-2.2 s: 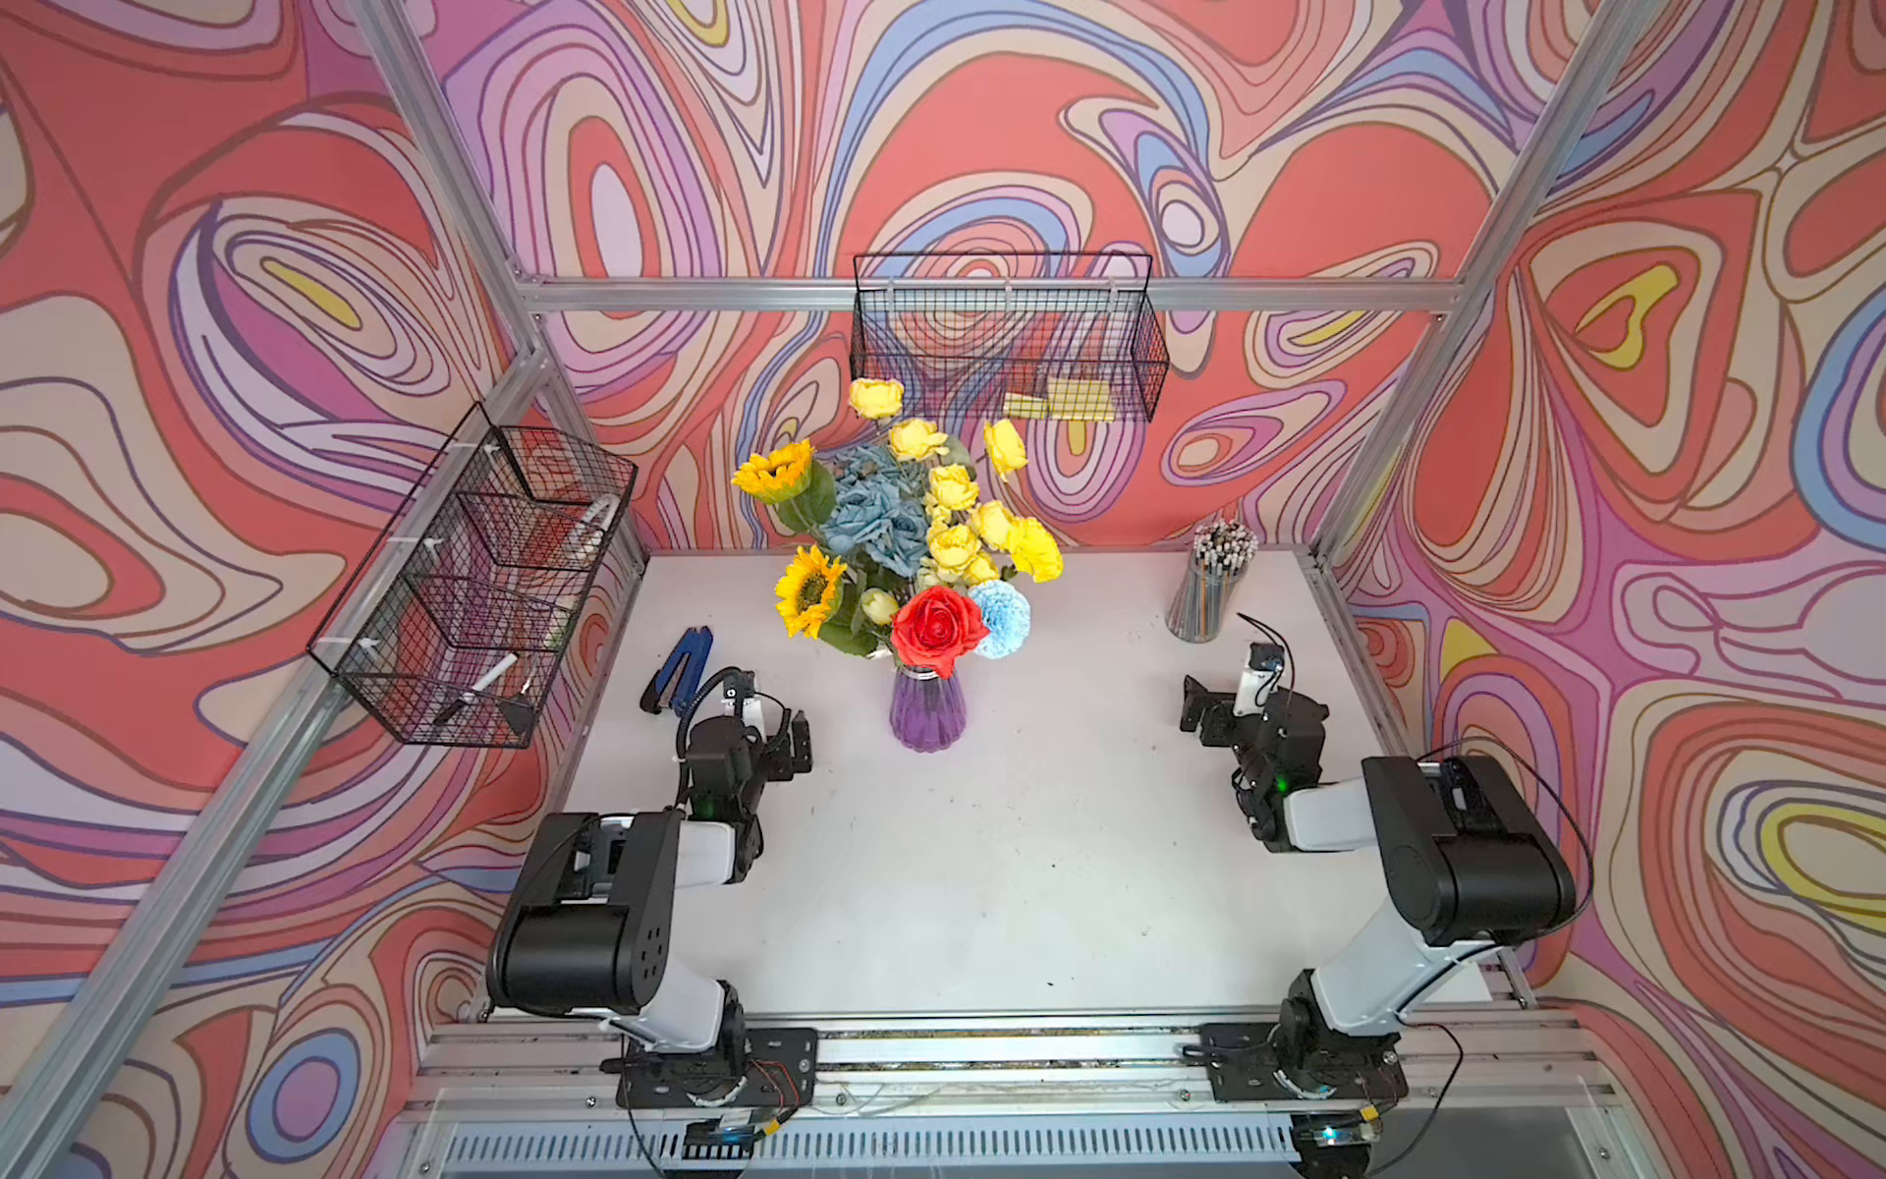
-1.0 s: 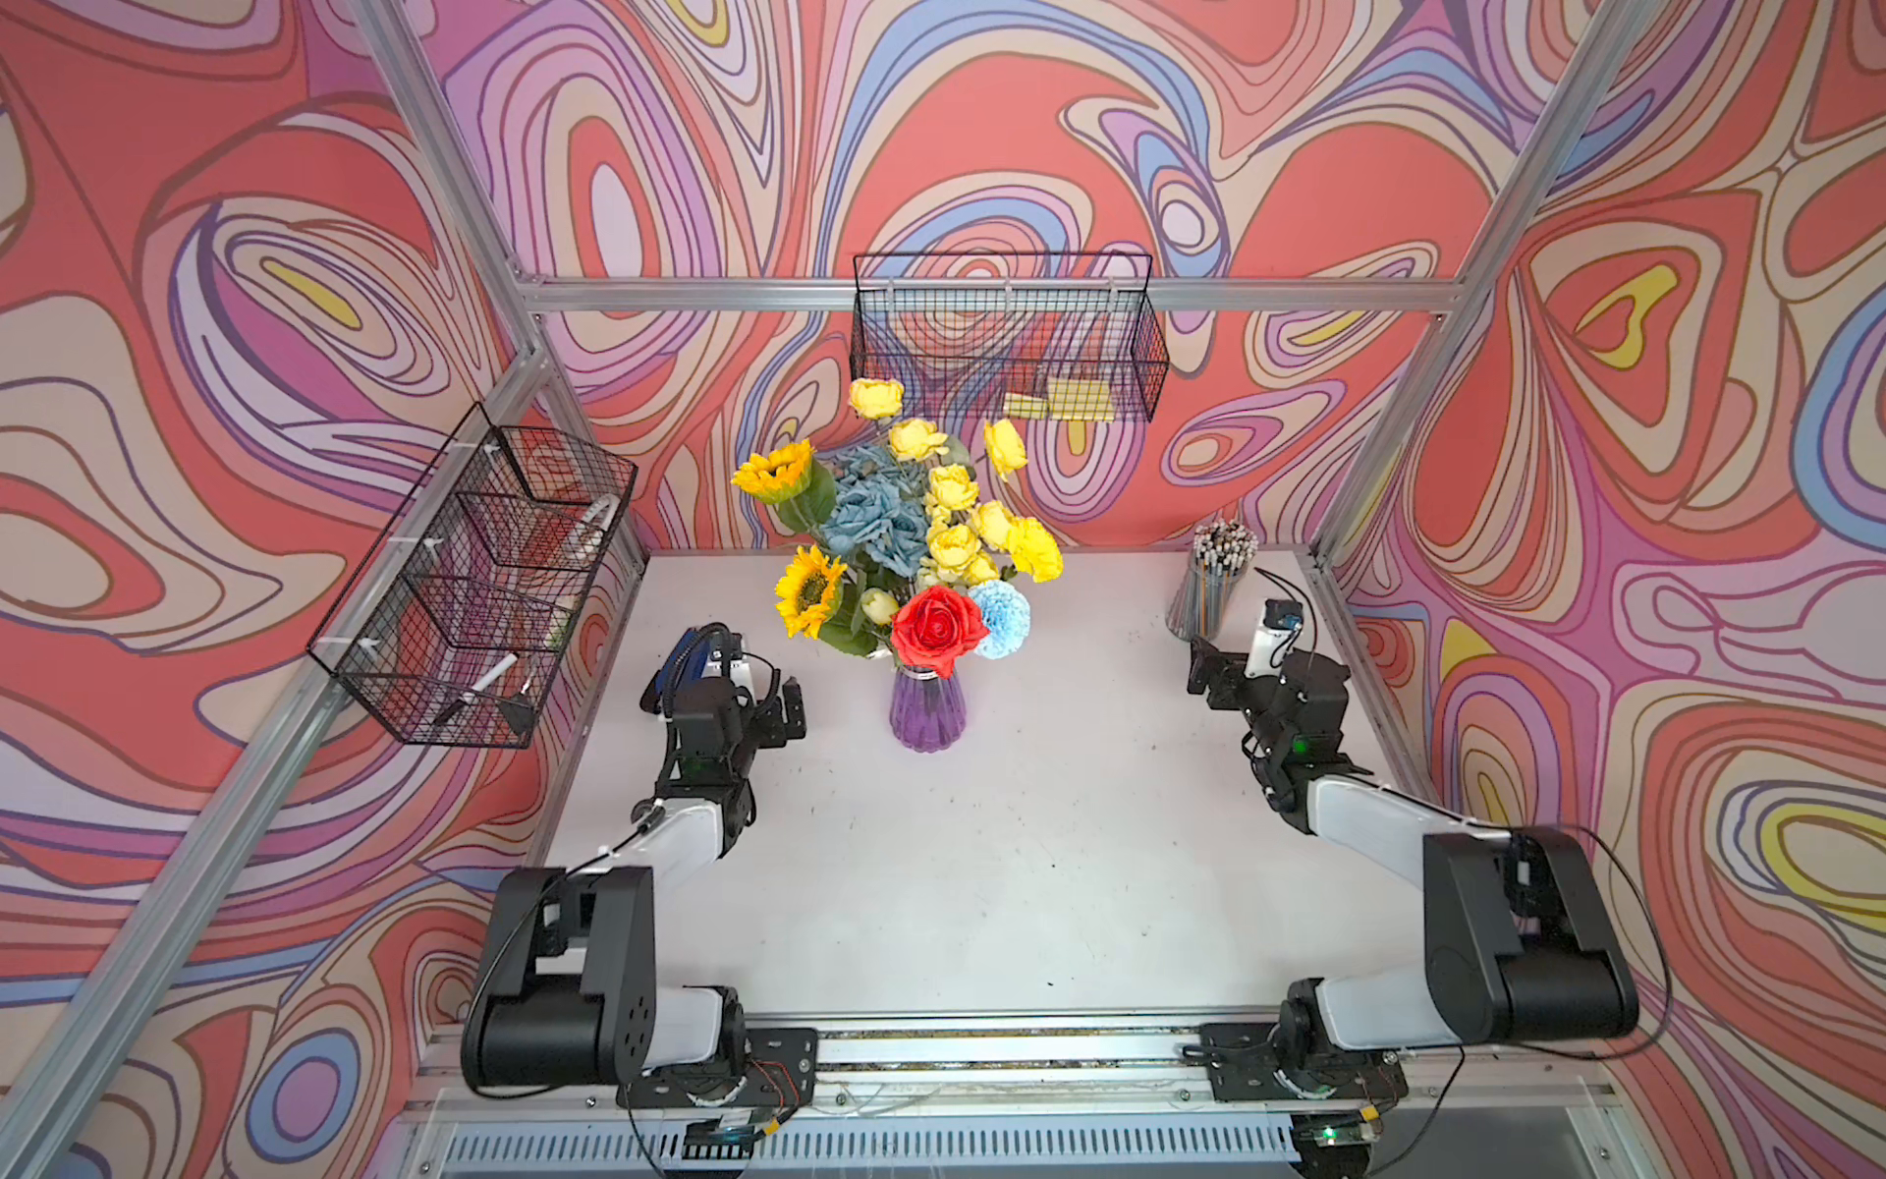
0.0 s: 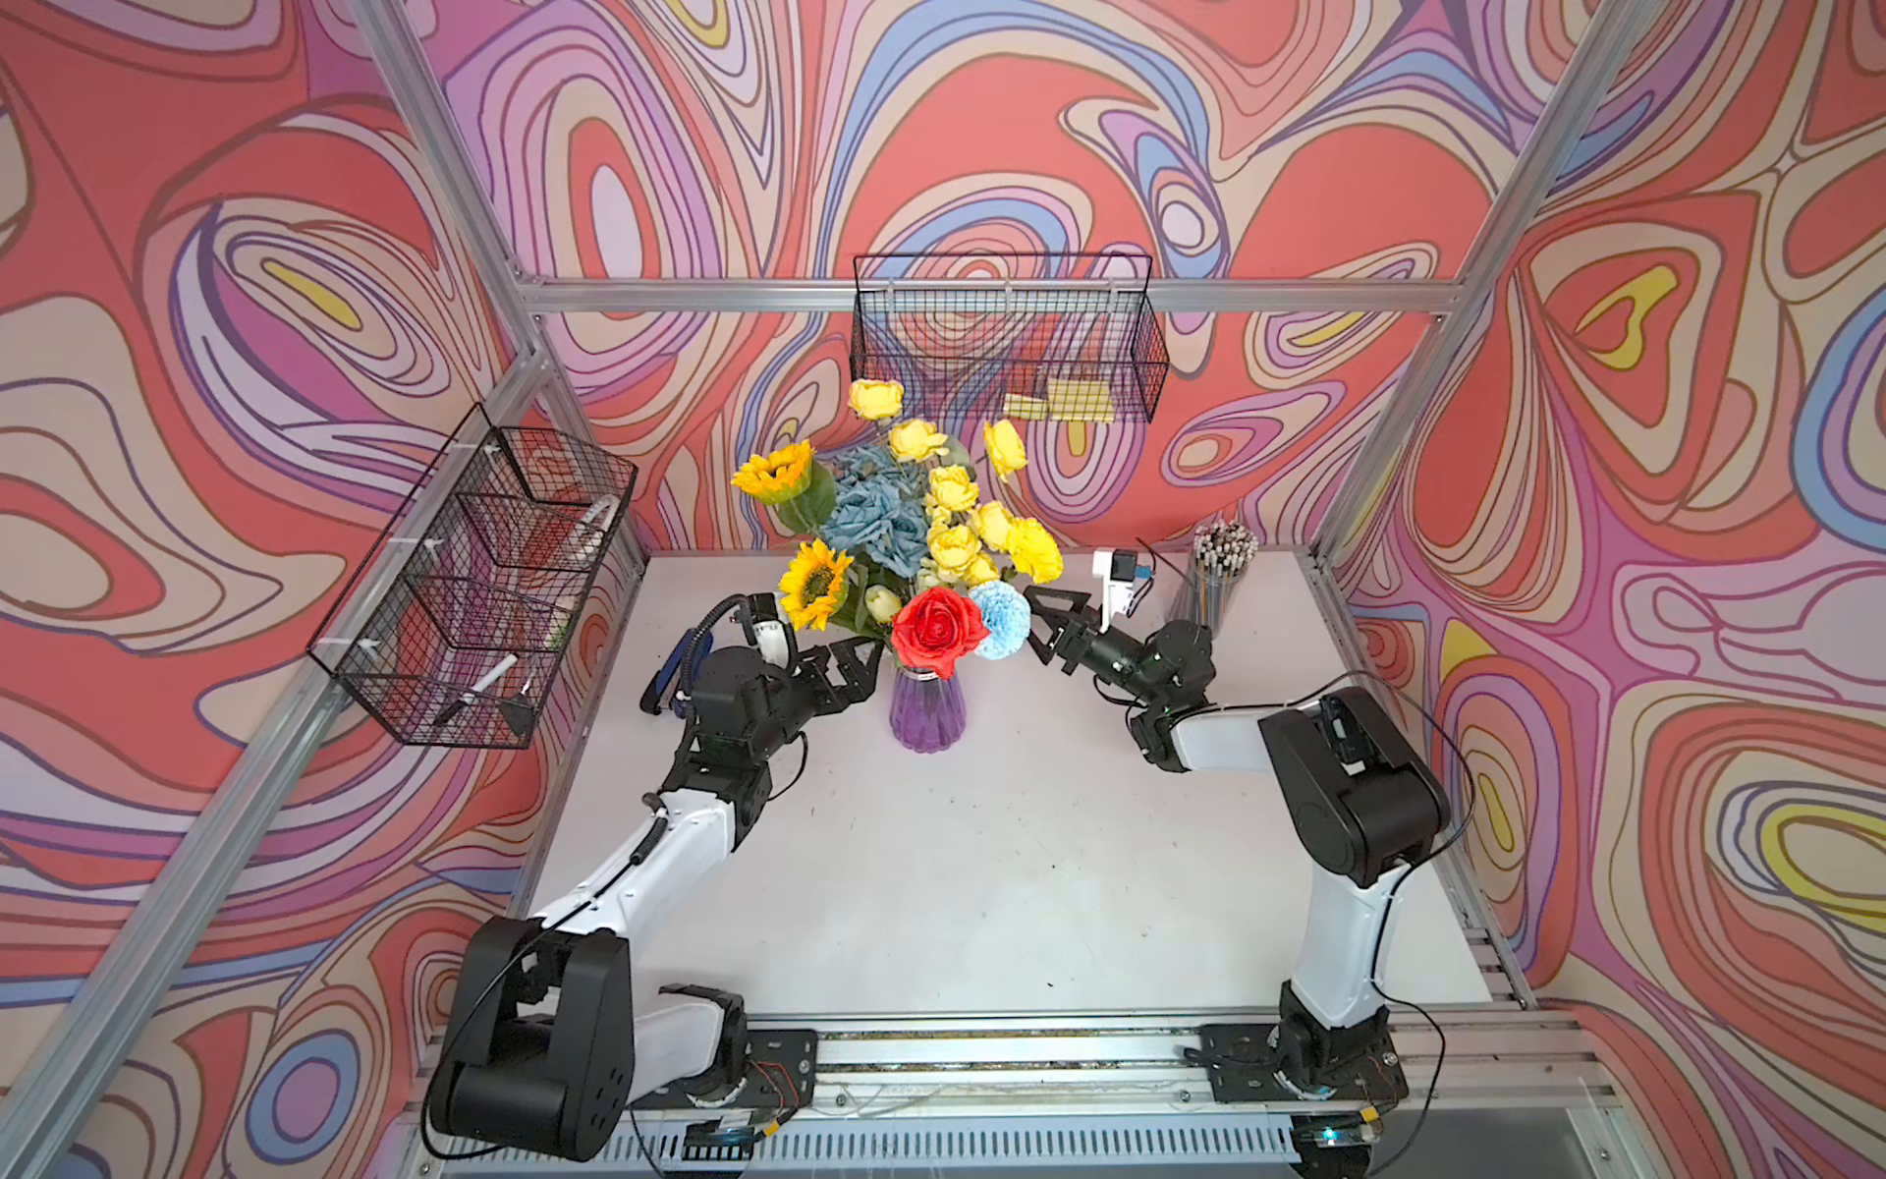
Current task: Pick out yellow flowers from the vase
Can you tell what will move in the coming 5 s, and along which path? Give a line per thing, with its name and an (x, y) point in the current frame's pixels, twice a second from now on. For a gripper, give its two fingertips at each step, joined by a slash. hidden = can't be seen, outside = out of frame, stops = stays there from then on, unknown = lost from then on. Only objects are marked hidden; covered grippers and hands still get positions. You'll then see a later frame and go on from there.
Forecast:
yellow carnation: (1023, 566) (1023, 566) (1020, 569) (1014, 577) (1011, 579) (1010, 578) (1007, 579) (1010, 576) (1026, 552) (1079, 499) (1133, 508)
sunflower: (828, 595) (832, 586) (840, 576) (853, 569) stops
right gripper: (1023, 622)/(1028, 589) (1017, 627)/(1025, 593) (1010, 631)/(1019, 598) (998, 643)/(1010, 608) (990, 658)/(1006, 615) (996, 651)/(1009, 609) (998, 640)/(1008, 610) (997, 619)/(1005, 604) (1007, 579)/(1013, 568) (1058, 518)/(1064, 509) (1124, 511)/(1130, 503)

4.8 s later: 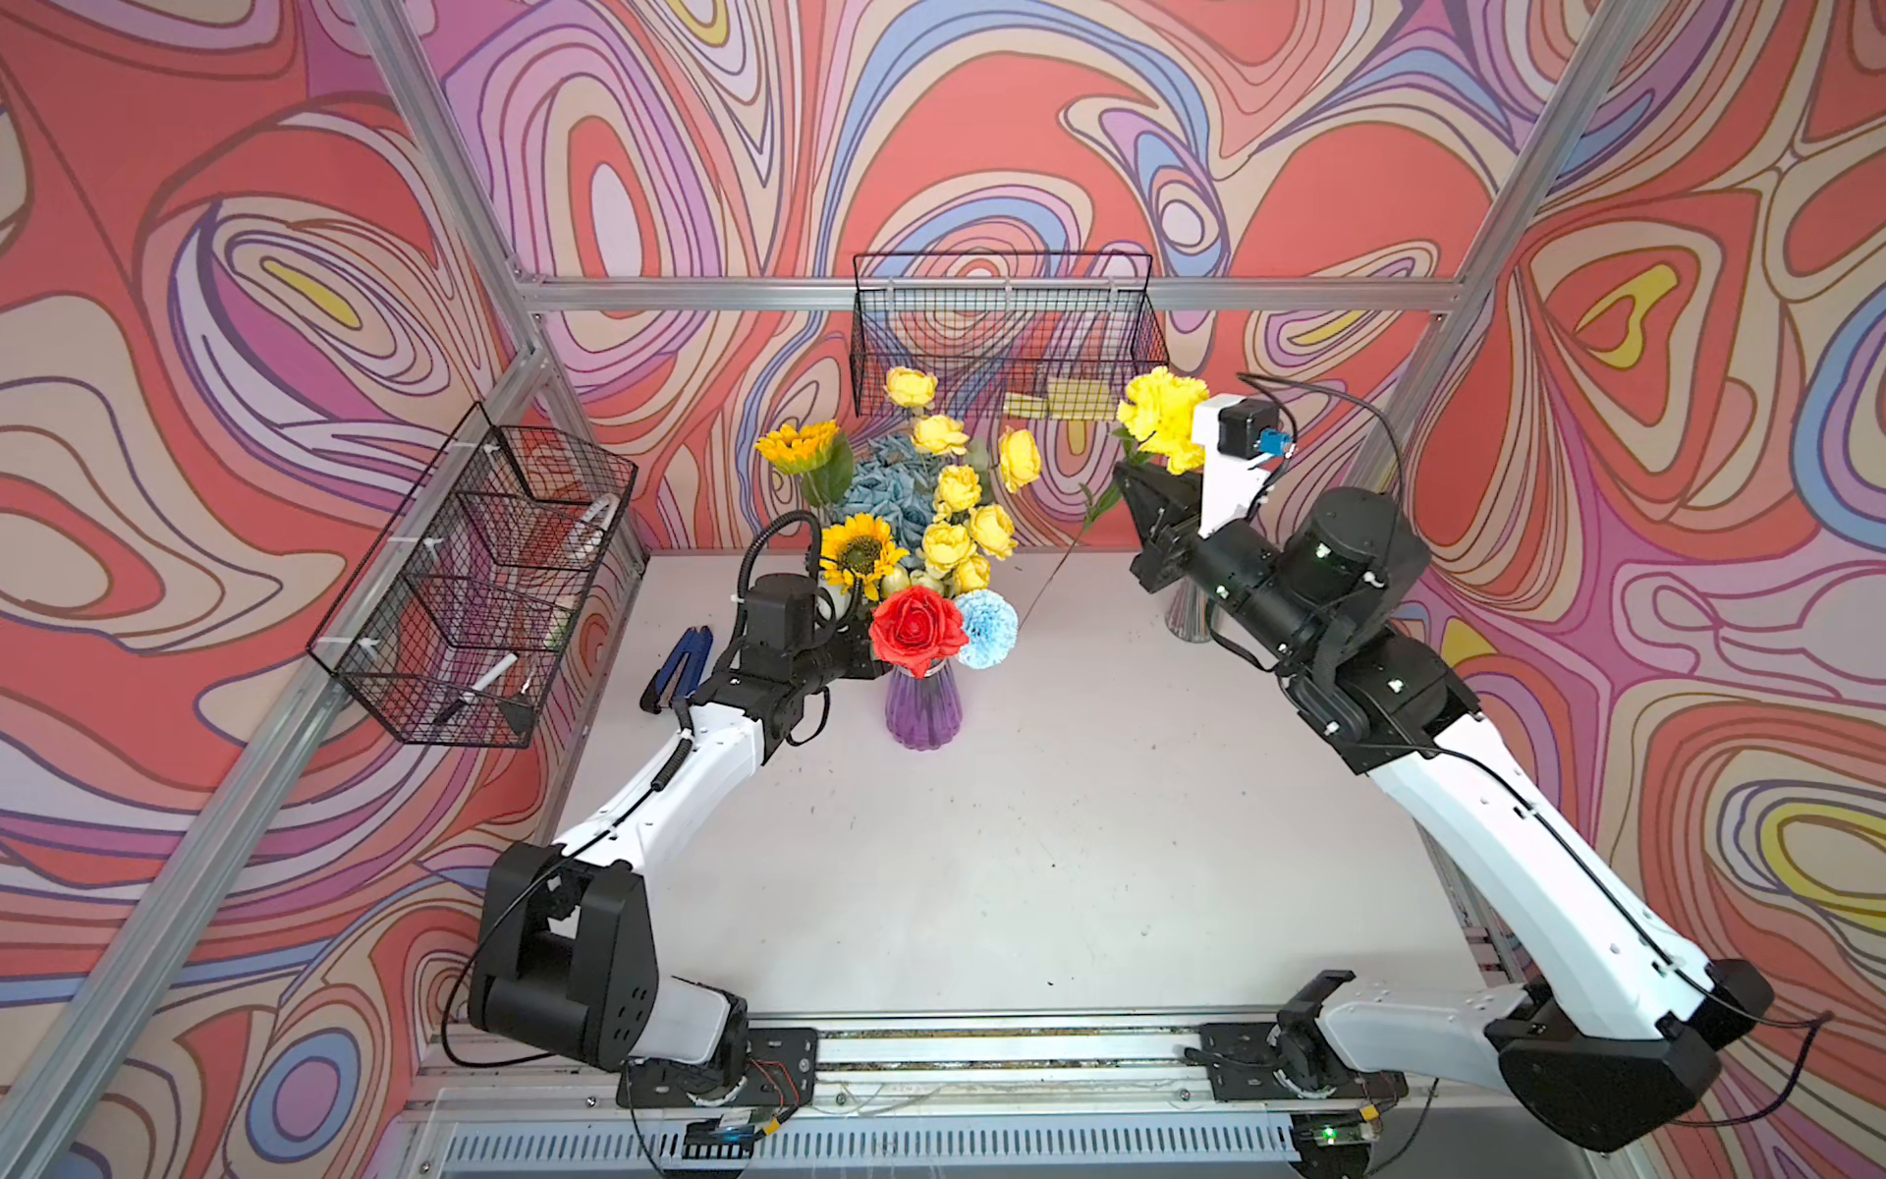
yellow carnation: (1137, 457) (1123, 583) (1098, 681) (1094, 709) stops
right gripper: (1117, 477)/(1123, 469) (1125, 562)/(1130, 554) (1095, 638)/(1101, 630) (1088, 666)/(1098, 656) (1090, 651)/(1106, 618) (1047, 625)/(1071, 598) (1011, 594)/(1029, 567) (984, 575)/(1004, 544) (970, 561)/(988, 537) (970, 551)/(975, 539) (971, 537)/(977, 528)

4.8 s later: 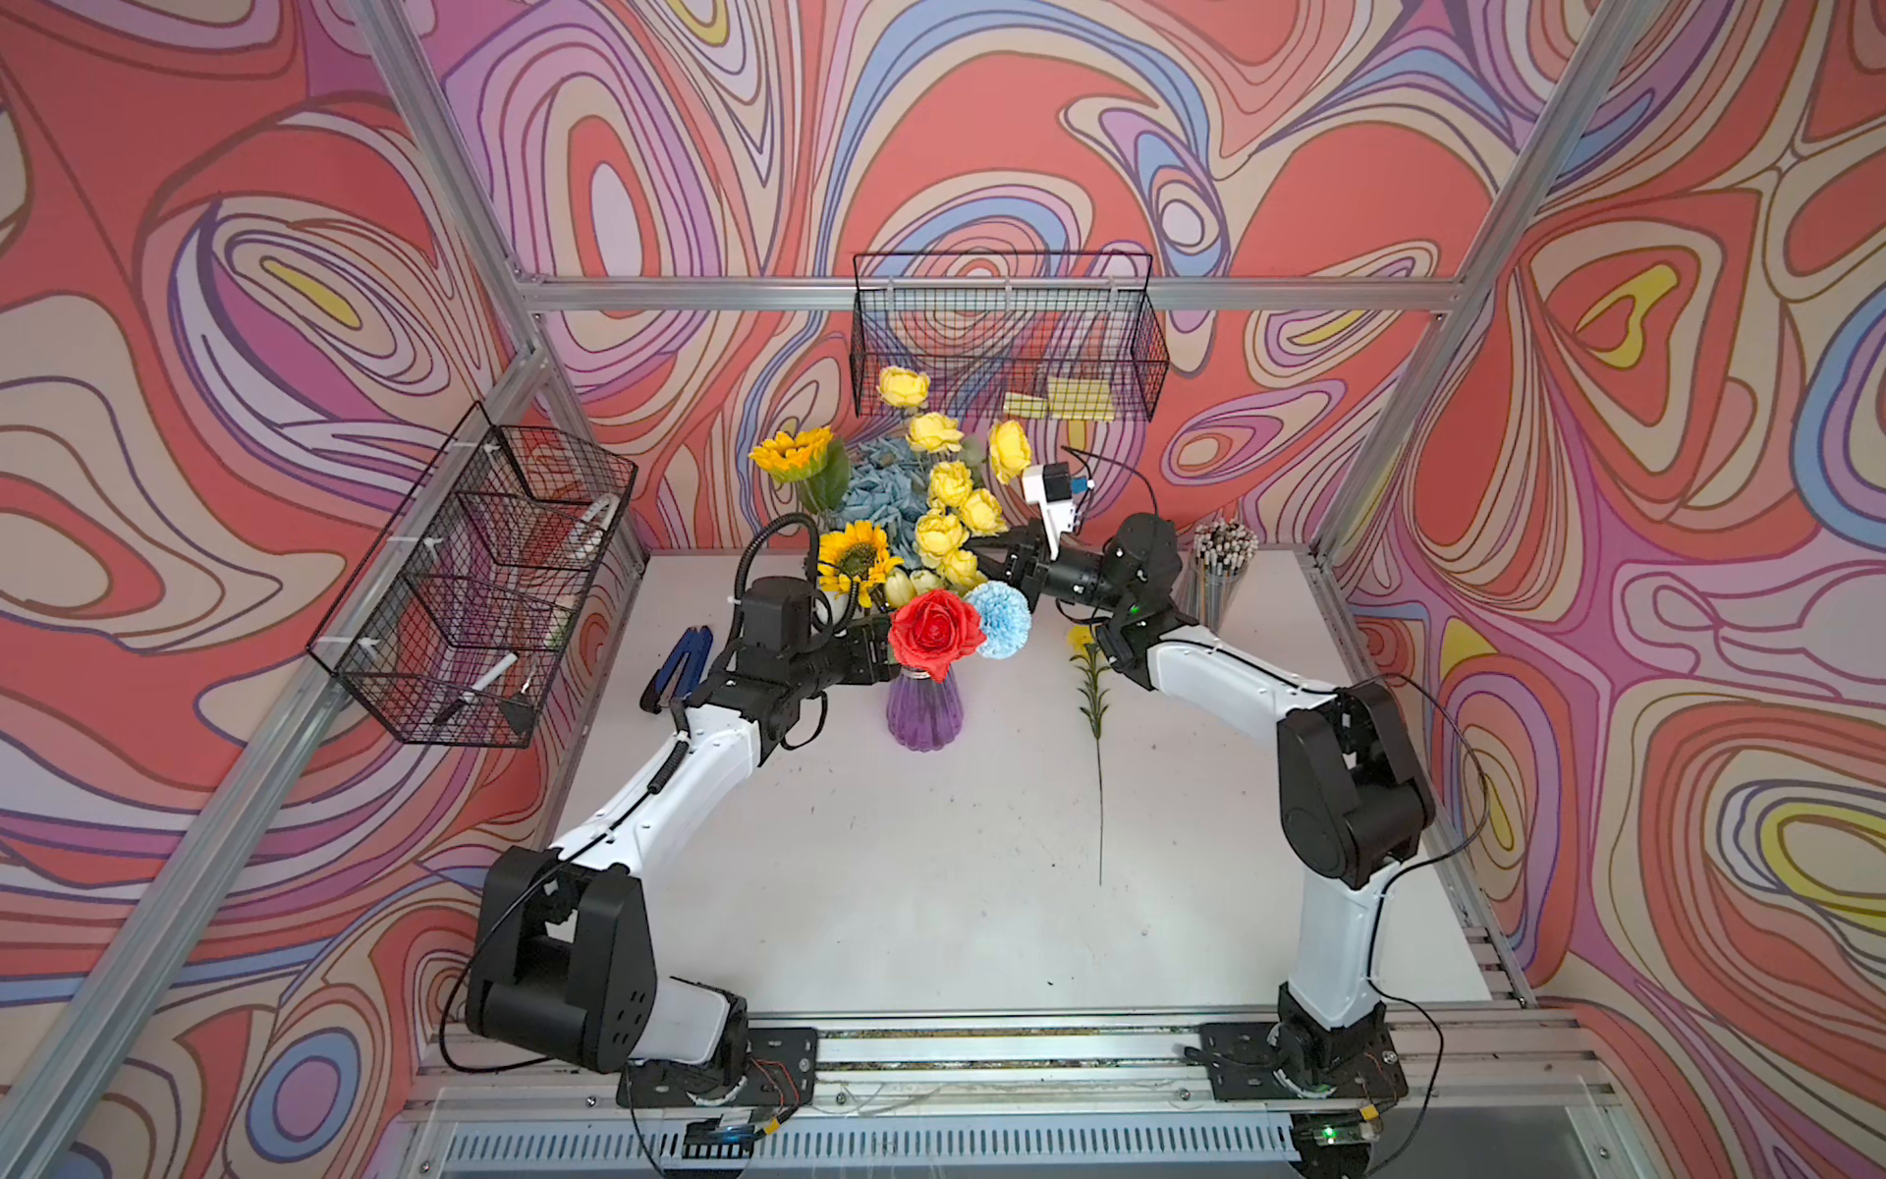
yellow rose spray: (952, 486) (978, 458) (1007, 393) (1103, 353) (1155, 432) (1261, 401) (1231, 483) (1143, 588) (1080, 678) (1079, 701) (1077, 717)
right gripper: (970, 548)/(975, 539) (975, 514)/(981, 506) (993, 451)/(999, 442) (1080, 378)/(1086, 367) (1156, 440)/(1161, 428) (1252, 419)/(1261, 407) (1240, 497)/(1246, 485) (1154, 576)/(1160, 566) (1080, 633)/(1086, 624) (1069, 646)/(1077, 637) (1064, 666)/(1079, 644)

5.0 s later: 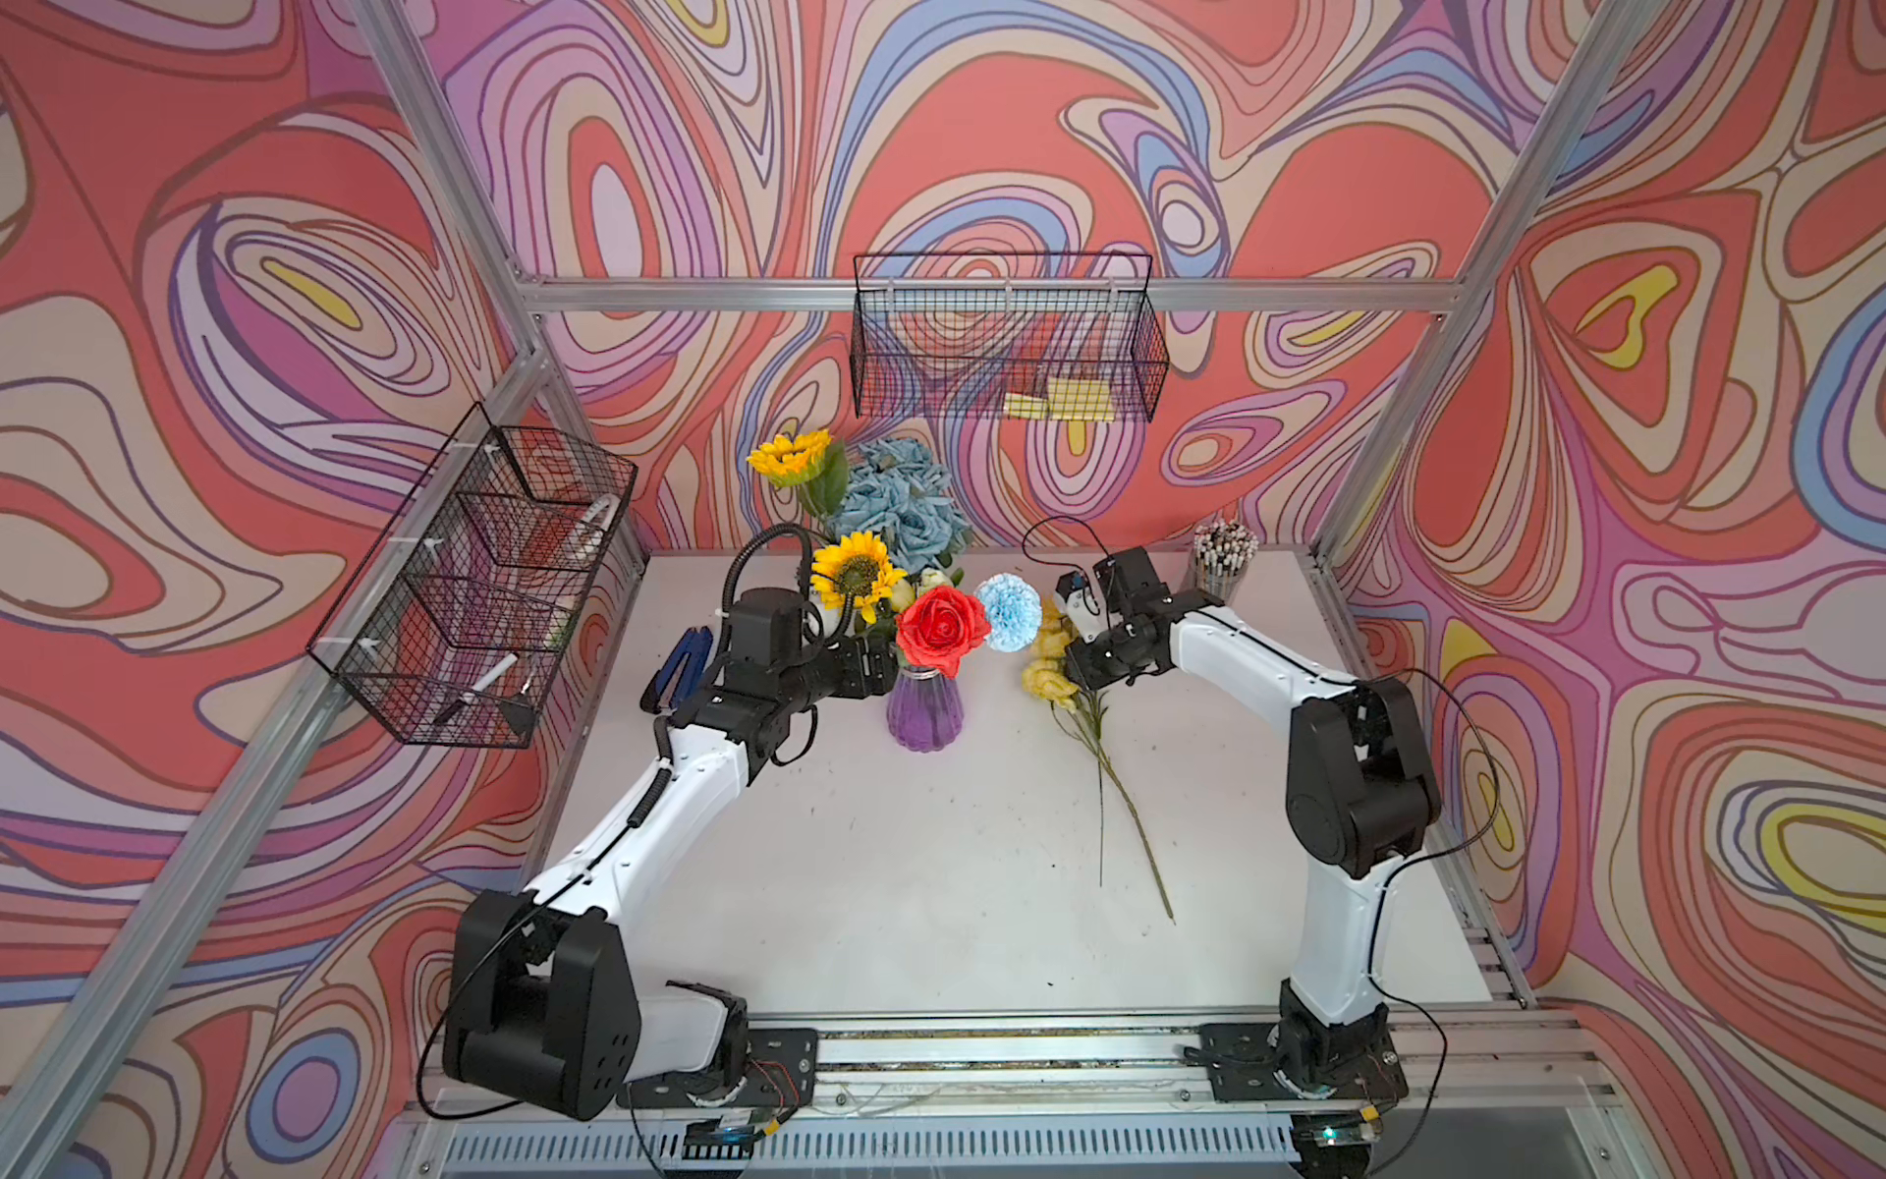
sunflower: (860, 587) (858, 592) (846, 589) (844, 589) (843, 589) (843, 589) (843, 592) (843, 609) (839, 649) (852, 667) (840, 645)
left gripper: (893, 640)/(899, 678) (890, 646)/(893, 681) (875, 651)/(875, 693) (857, 653)/(859, 693) (841, 655)/(845, 694) (845, 659)/(848, 699) (861, 662)/(860, 700) (862, 672)/(860, 710) (862, 692)/(859, 730) (854, 706)/(851, 746) (850, 709)/(847, 751)
right gripper: (1064, 666)/(1079, 646) (1073, 660)/(1079, 628) (1034, 643)/(1043, 607) (1011, 638)/(1019, 602) (991, 631)/(996, 596) (975, 620)/(981, 586) (956, 610)/(962, 581) (946, 612)/(950, 585) (931, 618)/(934, 595) stops

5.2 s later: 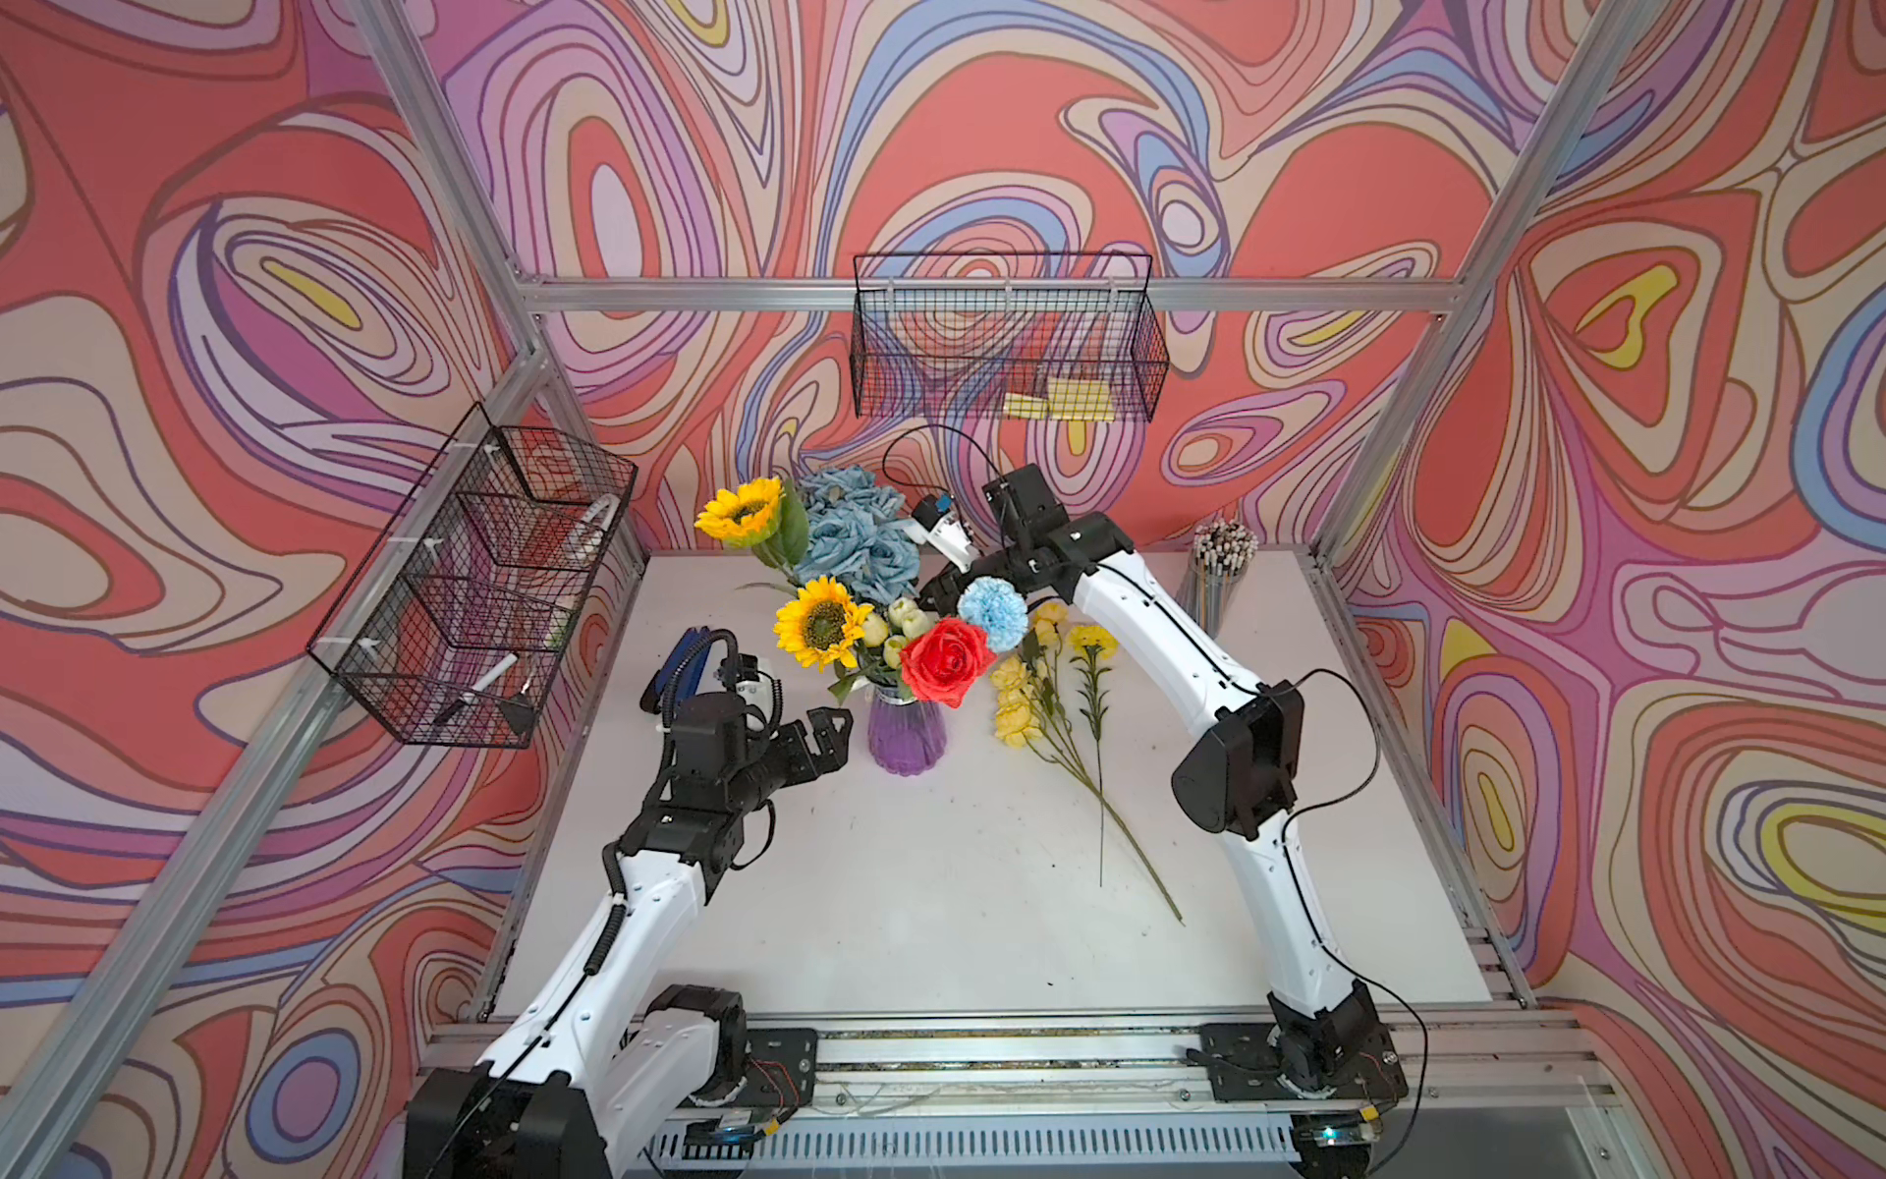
sunflower: (831, 634) (828, 631) (828, 631) (828, 631) (828, 631) (826, 629) (849, 634) (876, 658) (893, 681) stops
right gripper: (916, 613)/(919, 587) (967, 604)/(975, 572) (984, 666)/(990, 634) (969, 665)/(975, 633) (962, 657)/(968, 624) (953, 633)/(957, 603) (942, 613)/(945, 586) (964, 608)/(967, 581) (961, 613)/(964, 586) (961, 613)/(966, 584) (1063, 647)/(1062, 616)

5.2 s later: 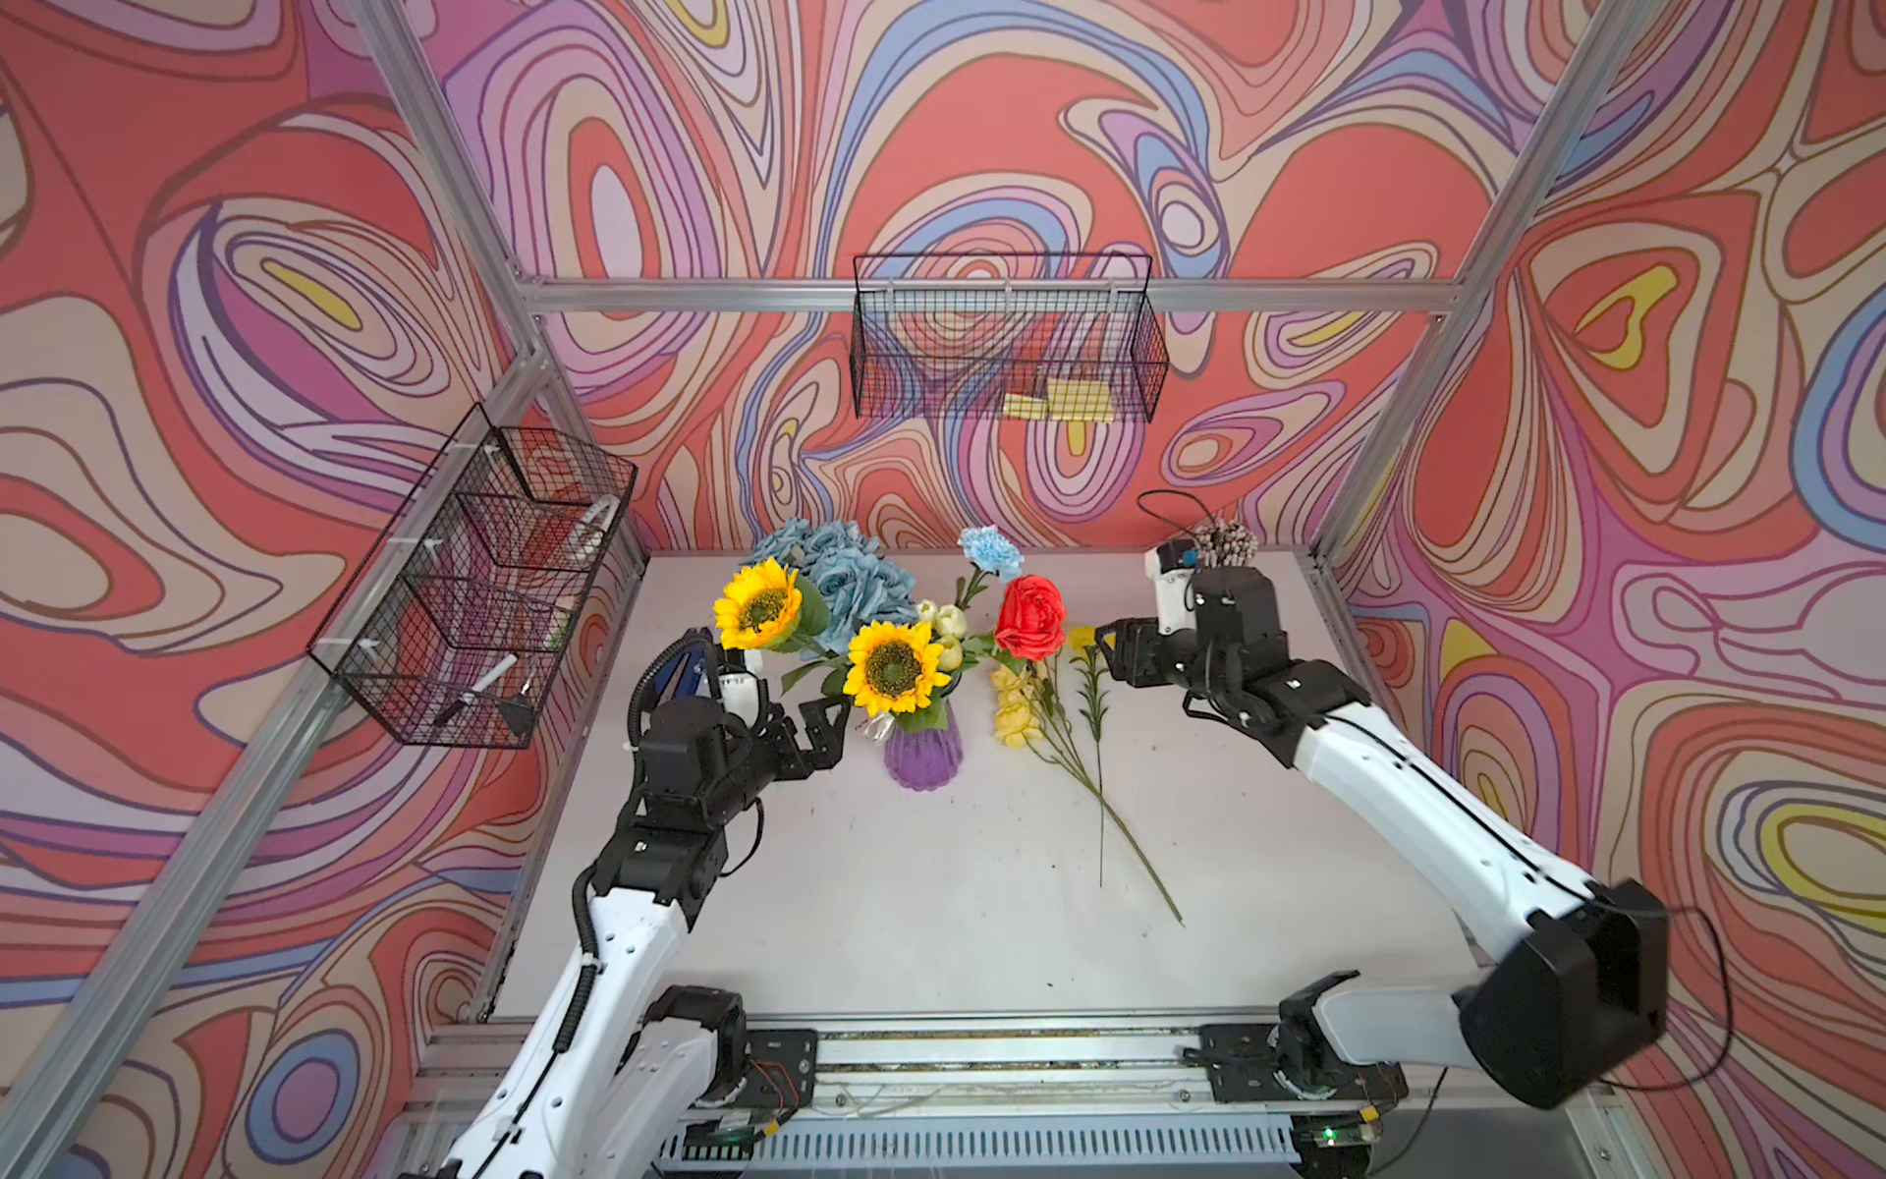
sunflower: (899, 678) (899, 678) (899, 676) (895, 675) (896, 668) (905, 653) (910, 632) (966, 584) (1101, 524) (1144, 627) (1093, 713)
right gripper: (1102, 660)/(1099, 628) (931, 819)/(965, 822) (891, 765)/(926, 759) (881, 723)/(914, 704) (878, 711)/(904, 695) (887, 693)/(899, 685) (902, 673)/(911, 666) (962, 625)/(971, 616) (1083, 553)/(1092, 544) (1143, 632)/(1149, 620) (1087, 678)/(1093, 666)

